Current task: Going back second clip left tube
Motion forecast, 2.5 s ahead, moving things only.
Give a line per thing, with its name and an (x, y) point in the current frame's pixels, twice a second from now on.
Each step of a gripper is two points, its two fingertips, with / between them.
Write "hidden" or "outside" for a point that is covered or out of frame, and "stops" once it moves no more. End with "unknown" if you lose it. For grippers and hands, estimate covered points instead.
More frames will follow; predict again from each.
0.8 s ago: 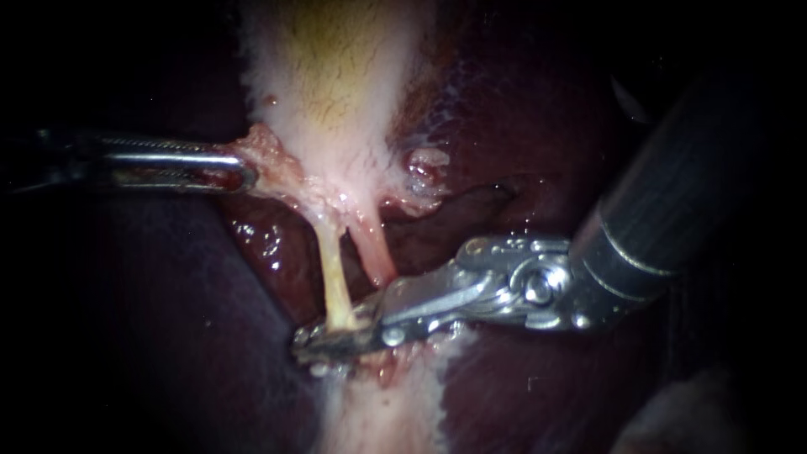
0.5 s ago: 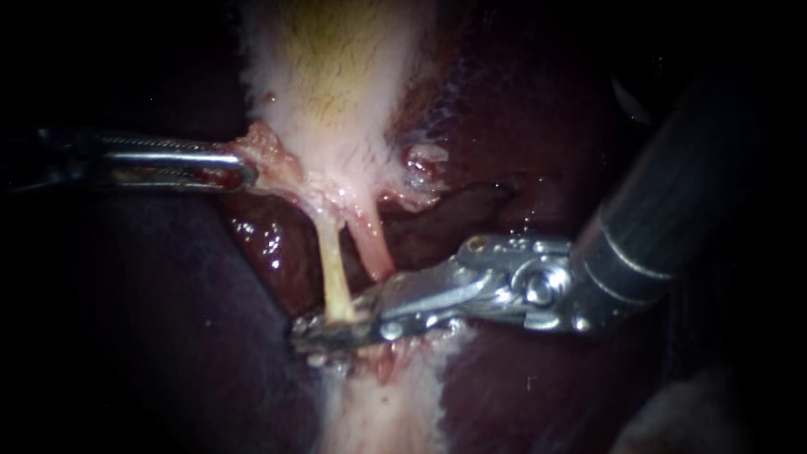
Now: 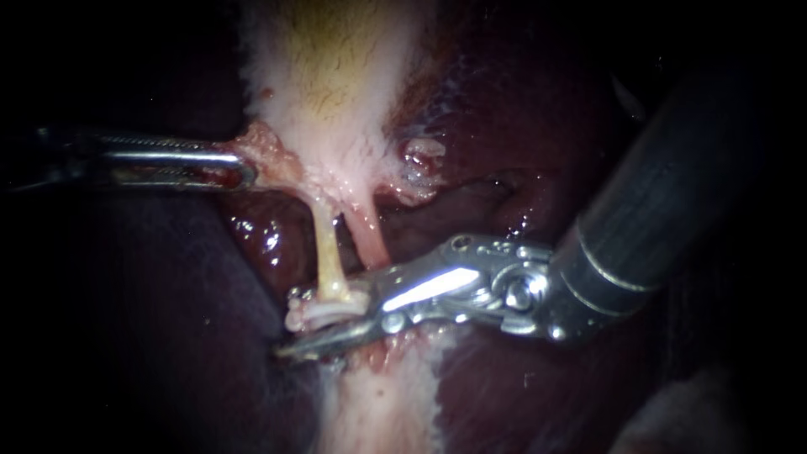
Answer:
gallbladder: (334, 96) (334, 96) (334, 96) (335, 96) (342, 95) (354, 95)
yellowish tube: (332, 275) (338, 270) (340, 269) (341, 269) (350, 268) (363, 267)
white surgical clip: (327, 308) (335, 298) (338, 294) (339, 294) (347, 293) (357, 293)
left gripper: (256, 166)/(252, 180) (255, 166)/(252, 180) (255, 166)/(252, 180) (256, 166)/(253, 180) (274, 167)/(270, 181) (303, 169)/(299, 183)
right gripper: (294, 299)/(277, 354) (333, 258)/(311, 324) (415, 221)/(405, 296) (485, 202)/(487, 282) (503, 199)/(506, 280) (503, 202)/(507, 282)

